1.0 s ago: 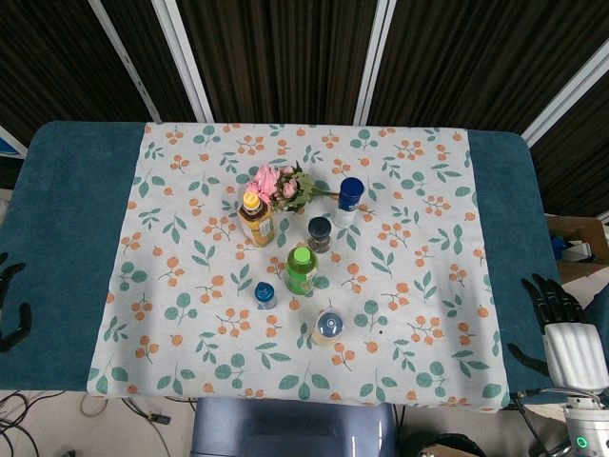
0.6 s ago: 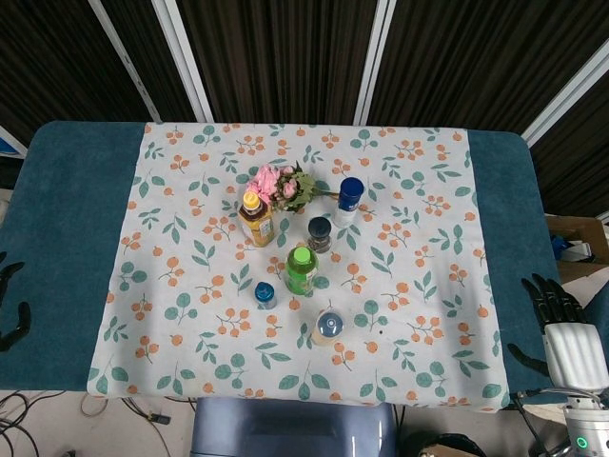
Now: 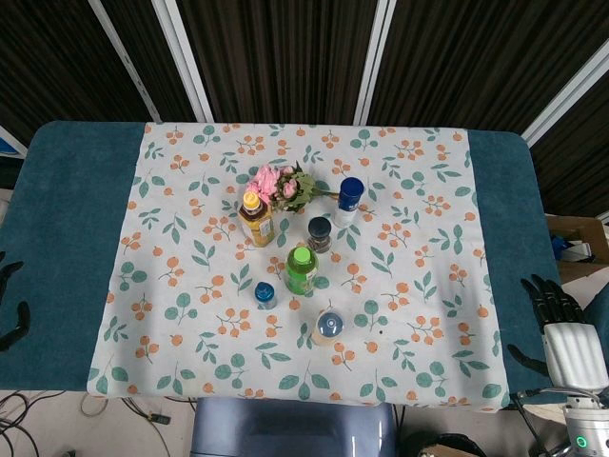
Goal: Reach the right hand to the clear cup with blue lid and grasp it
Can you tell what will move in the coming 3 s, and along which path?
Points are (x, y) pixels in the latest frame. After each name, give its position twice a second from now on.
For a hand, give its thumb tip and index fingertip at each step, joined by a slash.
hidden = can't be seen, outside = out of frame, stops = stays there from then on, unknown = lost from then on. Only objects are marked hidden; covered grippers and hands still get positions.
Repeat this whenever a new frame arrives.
right robot hand: (508, 346)/(521, 280) (482, 354)/(492, 287) (410, 354)/(404, 286) (366, 359)/(356, 300) (341, 357)/(328, 307) (333, 348)/(327, 312) (332, 346)/(328, 314)

